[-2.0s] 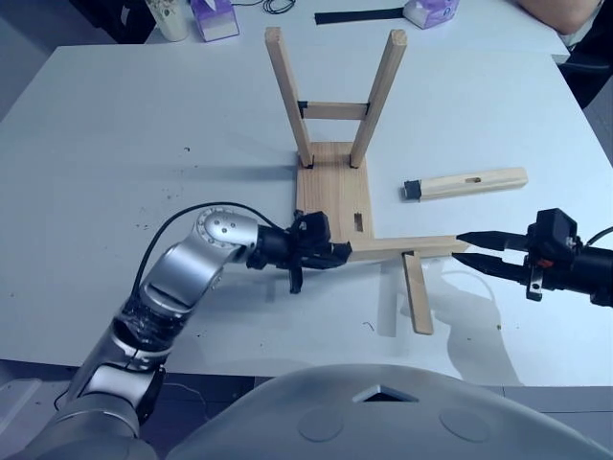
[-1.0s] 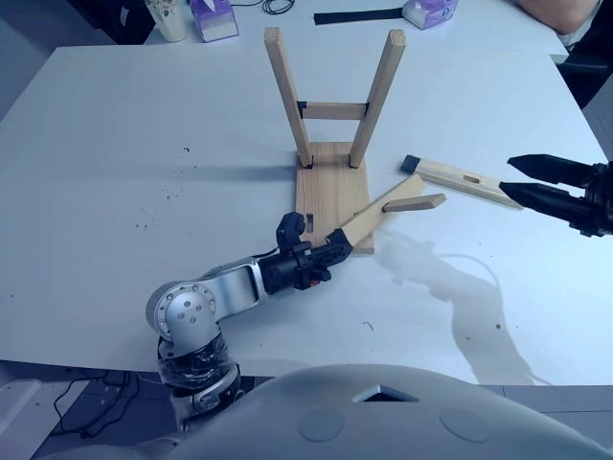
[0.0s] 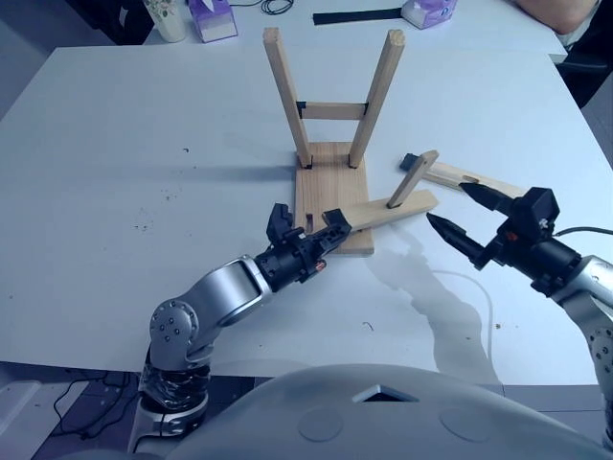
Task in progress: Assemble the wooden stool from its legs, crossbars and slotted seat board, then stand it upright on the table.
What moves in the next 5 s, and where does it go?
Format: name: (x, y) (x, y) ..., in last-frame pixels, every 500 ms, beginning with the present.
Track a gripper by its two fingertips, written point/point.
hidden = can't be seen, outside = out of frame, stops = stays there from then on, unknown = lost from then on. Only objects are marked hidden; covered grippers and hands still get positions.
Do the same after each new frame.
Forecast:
wooden leg with attached crossbar: (389, 201) (390, 203) (406, 209) (428, 219) (423, 225) (413, 223) stops
left gripper: (340, 212)/(351, 229) (341, 215)/(351, 232) (357, 225)/(368, 242) (381, 240)/(393, 258) (378, 252)/(391, 267) (377, 258)/(388, 267) (376, 255)/(383, 263) (374, 254)/(379, 261) (391, 249)/(394, 251) (385, 233)/(389, 234) (382, 230)/(385, 231)
right gripper: (459, 184)/(426, 214) (441, 147)/(414, 169) (433, 123)/(416, 135) (452, 108)/(447, 112) (476, 90)/(469, 95) (474, 97)/(468, 102) (479, 107)/(474, 112) (483, 111)/(477, 116) (485, 113)/(480, 118) (427, 202)/(423, 205) (429, 216)/(426, 219)

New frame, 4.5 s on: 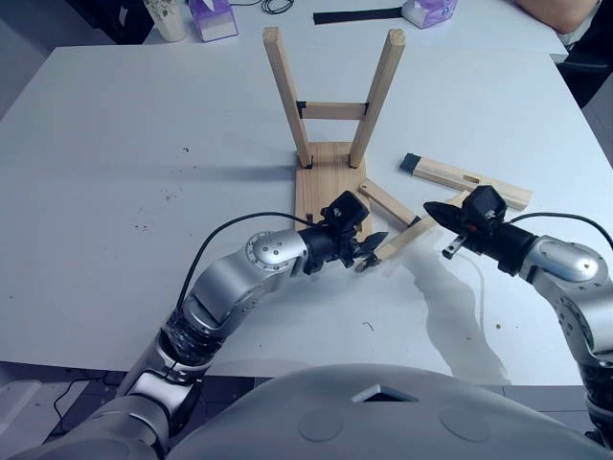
wooden leg with attached crossbar: (410, 221) (413, 224) (415, 227) (422, 234) (422, 234) (422, 234) (423, 233) (424, 232) (425, 231) stops
left gripper: (385, 233)/(389, 234) (382, 230)/(385, 231) (378, 227)/(382, 229) (376, 227)/(380, 229) (400, 249)/(405, 251) (388, 255)/(400, 264) (388, 252)/(399, 263) (387, 253)/(398, 266) (387, 254)/(398, 268) (389, 249)/(400, 267) (386, 248)/(399, 267)
right gripper: (427, 202)/(423, 205) (429, 216)/(426, 219) (431, 230)/(428, 233) (432, 239)/(429, 241) (430, 235)/(426, 238) (415, 244)/(411, 247) (420, 195)/(416, 199) (420, 193)/(416, 197) (420, 188)/(416, 191) (424, 156)/(420, 161) (412, 175)/(403, 190)

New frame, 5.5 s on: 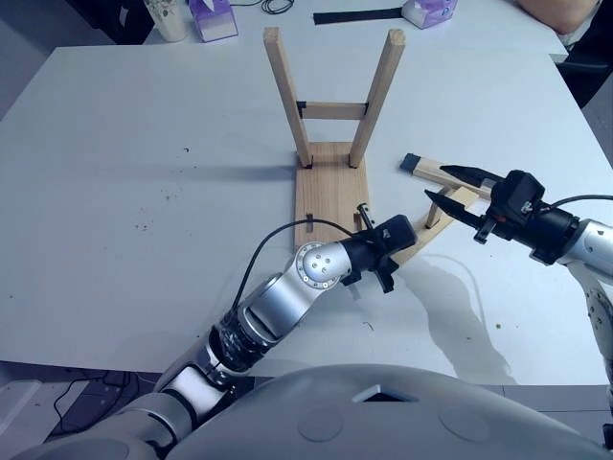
left gripper: (388, 247)/(400, 266) (388, 247)/(400, 266) (387, 248)/(400, 266) (387, 248)/(399, 266) (387, 248)/(399, 266) (387, 248)/(400, 266) (388, 248)/(400, 266) (387, 248)/(400, 266) (387, 248)/(399, 266) (385, 211)/(397, 226) (387, 235)/(398, 250)
right gripper: (439, 167)/(424, 190) (439, 173)/(425, 195) (442, 173)/(427, 194) (446, 171)/(431, 192) (447, 165)/(431, 186) (444, 137)/(428, 156) (444, 111)/(429, 125) (439, 115)/(425, 126) (434, 120)/(421, 127) (564, 97)/(551, 100) (561, 125)/(547, 127)

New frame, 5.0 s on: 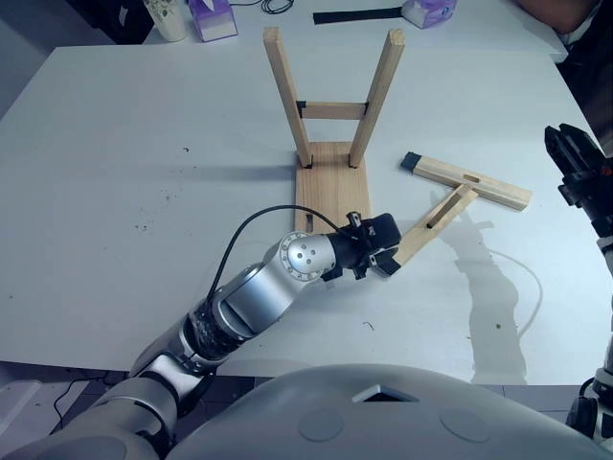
wooden leg with attached crossbar: (432, 226) (432, 226) (433, 223) (434, 219) (435, 214) (440, 189) (461, 95) (475, 94) (475, 118) (466, 118) (450, 109)
left gripper: (387, 235)/(398, 250) (397, 239)/(414, 258) (400, 237)/(416, 256) (401, 235)/(417, 254) (401, 232)/(415, 250) (401, 213)/(416, 231) (394, 151)/(420, 172) (390, 158)/(414, 189) (391, 176)/(412, 210) (386, 178)/(407, 213) (347, 176)/(369, 214)
right gripper: (561, 125)/(547, 127) (557, 140)/(542, 142) (555, 142)/(540, 144) (555, 143)/(539, 145) (566, 143)/(550, 145) (577, 145)/(564, 147) (547, 143)/(541, 153) (501, 107)/(495, 134) (471, 110)/(473, 147) (465, 123)/(459, 155) (447, 122)/(432, 143)

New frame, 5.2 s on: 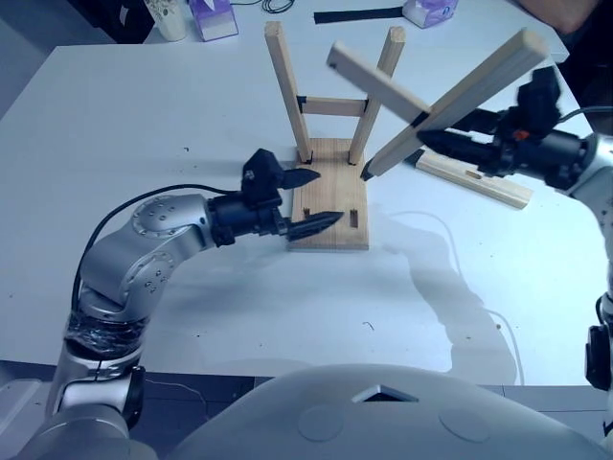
wooden stool seat with two braced legs: (332, 149) (332, 149) (332, 149) (332, 149) (331, 157) (318, 154) (323, 153) (352, 166) (366, 174) stops
wooden leg with attached crossbar: (442, 104) (421, 130) (401, 156) (381, 182) (384, 193) (366, 181) (368, 182) (398, 208) (413, 223) stops
left gripper: (321, 174)/(344, 213) (308, 185)/(331, 221) (296, 195)/(318, 230) (284, 205)/(305, 239) (279, 203)/(301, 236) (280, 207)/(302, 239) (278, 208)/(300, 241) (271, 210)/(296, 241) (267, 211)/(292, 241) (261, 205)/(287, 235) (262, 202)/(288, 231)
right gripper: (436, 119)/(417, 135) (419, 140)/(404, 159) (402, 161)/(390, 183) (385, 182)/(377, 207) (385, 194)/(379, 219) (370, 183)/(367, 207) (372, 184)/(368, 208) (406, 210)/(397, 243) (429, 221)/(419, 259) (497, 168)/(481, 199) (507, 169)/(485, 196)

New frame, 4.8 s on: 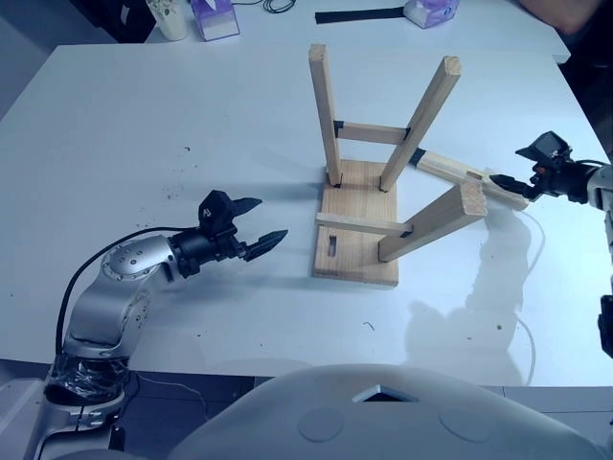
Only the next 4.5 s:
slotted wooden leg with black tip: (470, 178) (469, 194) (467, 210) (466, 209) (467, 210) (467, 211) (467, 211) (466, 206) (473, 175) (509, 48)
left gripper: (262, 200)/(288, 230) (261, 204)/(287, 233) (259, 207)/(287, 235) (259, 206)/(287, 233) (261, 206)/(290, 233) (265, 204)/(291, 233) (267, 199)/(293, 228) (263, 187)/(291, 215) (237, 135)/(269, 159) (249, 34)/(292, 60)
right gripper: (514, 151)/(488, 176) (495, 196)/(479, 225) (476, 240)/(469, 274) (492, 181)/(484, 219) (505, 172)/(498, 208) (496, 187)/(491, 223) (490, 200)/(486, 228) (490, 201)/(482, 223) (500, 184)/(486, 204) (517, 67)/(495, 92)

